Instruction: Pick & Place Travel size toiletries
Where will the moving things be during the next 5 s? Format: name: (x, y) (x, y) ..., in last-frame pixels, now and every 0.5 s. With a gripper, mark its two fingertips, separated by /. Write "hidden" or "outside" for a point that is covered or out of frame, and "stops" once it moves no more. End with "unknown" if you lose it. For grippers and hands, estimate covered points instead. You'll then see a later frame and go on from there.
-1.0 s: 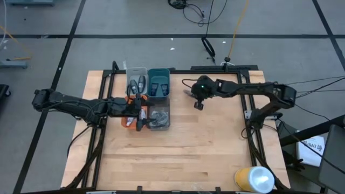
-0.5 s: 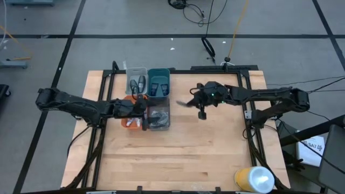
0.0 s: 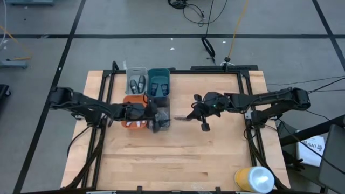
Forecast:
gray sachet: (182, 119) (182, 121) (182, 123) (180, 122) (174, 117) (167, 113) (160, 110) stops
robot's left gripper: (168, 105)/(171, 119) (174, 112)/(176, 126) (183, 114)/(183, 128) (183, 120)/(183, 124) (179, 121)/(179, 121) (164, 113)/(165, 113) (156, 110)/(157, 110) (156, 109)/(157, 110) (155, 107)/(160, 112) (150, 111)/(149, 123) (139, 119)/(136, 133)
robot's right gripper: (186, 117)/(186, 117) (187, 120)/(187, 120) (186, 122)/(186, 122) (186, 122)/(186, 122) (188, 124)/(187, 120) (192, 115)/(191, 105) (193, 105)/(194, 96) (193, 106)/(194, 97) (193, 106)/(194, 97) (203, 106)/(205, 97) (212, 112)/(212, 103)

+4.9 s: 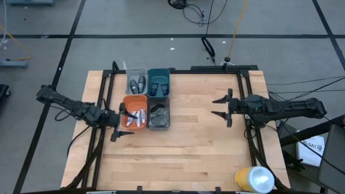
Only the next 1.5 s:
robot's left gripper: (139, 119)/(136, 132) (137, 122)/(134, 135) (135, 126)/(132, 139) (132, 129)/(129, 141)
robot's right gripper: (211, 111)/(212, 102) (217, 118)/(216, 109) (218, 121)/(216, 113) (219, 125)/(217, 117)

